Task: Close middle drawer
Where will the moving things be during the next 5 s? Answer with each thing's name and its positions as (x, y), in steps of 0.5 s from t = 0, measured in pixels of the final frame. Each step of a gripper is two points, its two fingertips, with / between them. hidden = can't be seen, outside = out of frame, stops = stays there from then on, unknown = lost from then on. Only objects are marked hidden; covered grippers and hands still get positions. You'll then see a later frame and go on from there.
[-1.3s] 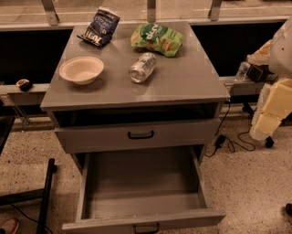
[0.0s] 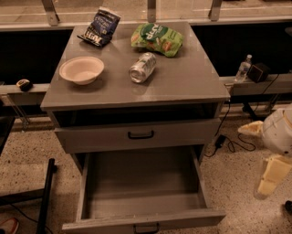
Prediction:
robot gripper: (239, 130)/(259, 197) (235, 136)/(255, 202) (228, 154)/(247, 218) (224, 160)/(246, 223) (222, 164)/(240, 223) (215, 185)/(224, 226) (204, 206)/(206, 217) (199, 209)/(200, 216) (196, 218)/(196, 223) (191, 229)/(191, 232) (182, 232)/(182, 232)

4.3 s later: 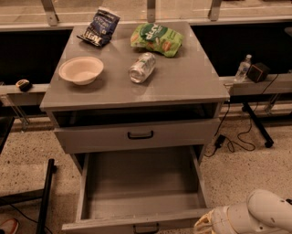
gray drawer with black handle: (143, 193) (143, 193) (143, 190) (142, 186) (142, 182) (142, 182) (142, 178) (141, 174) (141, 172) (141, 169) (140, 165)
robot gripper: (194, 227)/(194, 232) (185, 232)/(185, 232) (181, 230)/(181, 231) (180, 224)/(180, 227) (179, 218)/(179, 223) (175, 213)/(175, 216) (171, 205)/(171, 208) (168, 197)/(168, 200) (167, 192)/(167, 195) (166, 187)/(166, 190) (166, 177)/(166, 180)

